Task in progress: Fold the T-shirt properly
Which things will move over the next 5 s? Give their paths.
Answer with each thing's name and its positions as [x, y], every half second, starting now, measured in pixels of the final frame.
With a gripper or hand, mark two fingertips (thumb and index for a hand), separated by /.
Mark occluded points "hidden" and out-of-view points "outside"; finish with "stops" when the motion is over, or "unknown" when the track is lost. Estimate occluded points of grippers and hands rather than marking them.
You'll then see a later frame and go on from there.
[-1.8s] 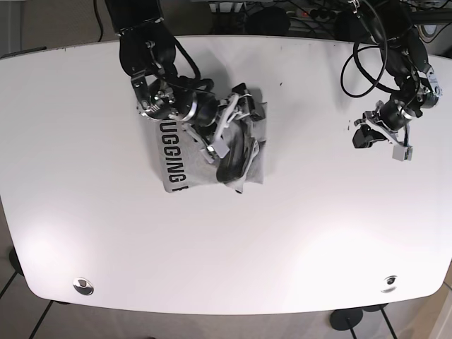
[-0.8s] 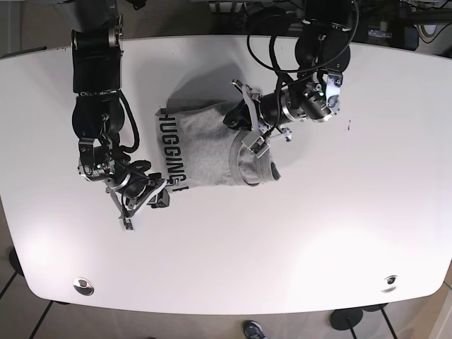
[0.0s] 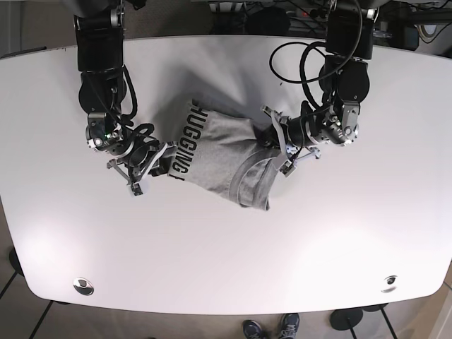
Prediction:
grey T-shirt with black lettering: [226, 155] [252, 166] [256, 176] [262, 184] [380, 181] [445, 117] [444, 117] [444, 117] [444, 117] [437, 201] [433, 252]
green T-shirt: hidden hidden hidden hidden hidden hidden hidden hidden [240, 218] [238, 220] [231, 226]
human hand: outside outside outside outside outside outside outside outside [444, 197]/[451, 190] [431, 245]/[435, 236] [438, 267]/[447, 264]
robot's left gripper: [267, 149]/[265, 147] [280, 208]/[269, 202] [275, 220]/[248, 215] [272, 181]/[246, 177] [387, 169]/[367, 159] outside/[451, 100] [418, 182]/[399, 165] [346, 175]/[316, 158] [369, 157]/[344, 147] [361, 150]/[336, 141] [358, 147]/[333, 138]
robot's right gripper: [163, 173]/[159, 174] [215, 127]/[212, 130] [201, 146]/[196, 148] [179, 152]/[175, 153] [178, 153]/[174, 154] [179, 161]/[175, 162] [178, 154]/[173, 156] [185, 157]/[163, 166] [267, 170]/[245, 199] [261, 174]/[248, 189] [249, 187]/[247, 189]

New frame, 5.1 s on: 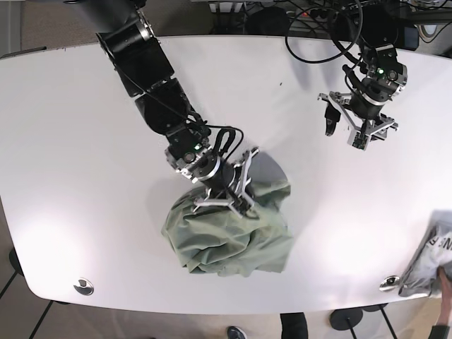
green T-shirt: [229, 227] [205, 239] [182, 251] [169, 258] [162, 258] [194, 270] [235, 229] [251, 183] [251, 161] [252, 158] [252, 157]
robot's left gripper: [358, 148]/[333, 139] [351, 153]/[326, 144] [336, 205]/[303, 195] [258, 224]/[230, 215] [236, 217]/[235, 217] [328, 272]/[327, 272] [422, 274]/[421, 274] [415, 140]/[414, 140] [421, 109]/[420, 109] [415, 112]/[414, 112] [415, 112]/[414, 112]
robot's right gripper: [248, 200]/[246, 202] [226, 321]/[222, 324] outside outside outside outside [69, 317]/[65, 316] [88, 145]/[85, 144] [109, 128]/[85, 114] [200, 159]/[170, 170] [182, 166]/[165, 170]

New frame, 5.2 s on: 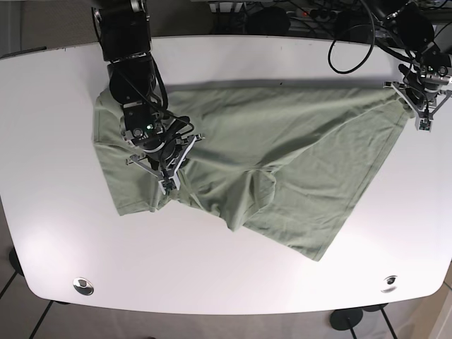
green T-shirt: [252, 157] [251, 155] [251, 155] [251, 155] [251, 155] [248, 220] [244, 300] [280, 271] [258, 177] [270, 153] [270, 151]
robot's left gripper: [415, 113]/[414, 113] [415, 115]/[414, 114] [414, 126]/[413, 125] [410, 123]/[409, 123] [412, 124]/[411, 124] [387, 234]/[386, 234] outside [419, 245]/[419, 245] [409, 100]/[408, 100] [424, 76]/[420, 76] [428, 157]/[406, 155]
robot's right gripper: [177, 167]/[175, 167] [172, 167]/[170, 167] [165, 128]/[163, 128] [185, 131]/[152, 135] [183, 127]/[179, 127] [156, 202]/[152, 203] outside [125, 216]/[122, 217] [138, 106]/[136, 106] [155, 83]/[138, 90] [137, 148]/[108, 152]

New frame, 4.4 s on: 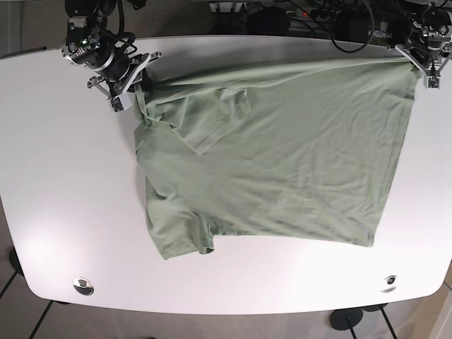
green T-shirt: [270, 154] [270, 151] [271, 149] [271, 147] [271, 146] [265, 196] [253, 257] [241, 219] [236, 168] [240, 143] [240, 143]
robot's left gripper: [422, 72]/[421, 72] [440, 140]/[418, 139] [411, 202]/[391, 204] [410, 207]/[392, 214] [386, 201]/[370, 204] [369, 248]/[368, 248] outside [389, 220]/[388, 220] [389, 136]/[387, 136] [431, 95]/[406, 91] [401, 119]/[389, 116]
robot's right gripper: [147, 91]/[143, 92] [142, 132]/[112, 139] [146, 190]/[122, 187] [165, 187]/[164, 186] [164, 184]/[163, 184] [152, 202]/[151, 202] outside [129, 180]/[128, 181] [126, 111]/[125, 111] [143, 61]/[112, 66] [152, 83]/[121, 92]

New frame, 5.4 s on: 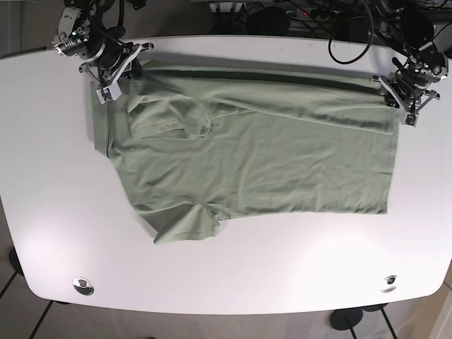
green T-shirt: [240, 143] [254, 124] [257, 121] [258, 121] [258, 121] [258, 118] [258, 113] [255, 104] [251, 93] stops
robot's left gripper: [396, 109]/[393, 108] [409, 76]/[406, 75] [428, 136]/[409, 133] [424, 197]/[404, 200] [431, 184]/[406, 192] [402, 187]/[401, 187] [404, 201]/[403, 201] [416, 145]/[415, 145] [426, 124]/[404, 122] [405, 122]/[385, 119] [408, 119]/[388, 117]
robot's right gripper: [137, 76]/[135, 77] [138, 48]/[122, 52] [125, 117]/[102, 120] [149, 190]/[129, 192] [177, 185]/[172, 185] [175, 184]/[173, 185] [160, 202]/[157, 202] [136, 139]/[133, 140] [152, 113]/[123, 119] [172, 146]/[146, 150] [178, 140]/[176, 141]

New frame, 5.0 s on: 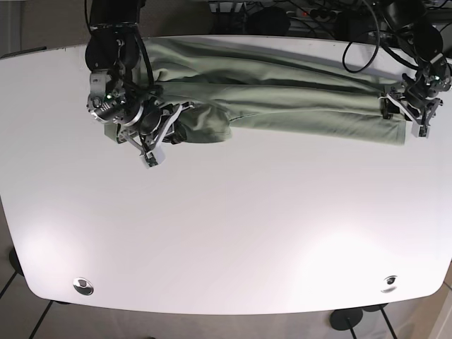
green T-shirt: [252, 92] [252, 89] [252, 89] [251, 121] [249, 125] [247, 125] [222, 124] [213, 124] stops
robot's left gripper: [408, 119]/[388, 117] [408, 119]/[389, 117] [408, 119]/[389, 118] [409, 129]/[391, 132] [416, 119]/[394, 124] [393, 124]/[391, 124] [308, 139]/[305, 138] [269, 149]/[254, 143] [269, 172]/[248, 161] [315, 133]/[313, 132] [316, 132]/[314, 131]
robot's right gripper: [178, 140]/[176, 141] [144, 95]/[142, 95] [162, 101]/[148, 103] [144, 128]/[140, 127] [142, 124]/[138, 124] [143, 124]/[138, 124] [143, 124]/[139, 124] [146, 124]/[141, 124] [146, 139]/[141, 139] [121, 139]/[101, 127] [143, 130]/[141, 130]

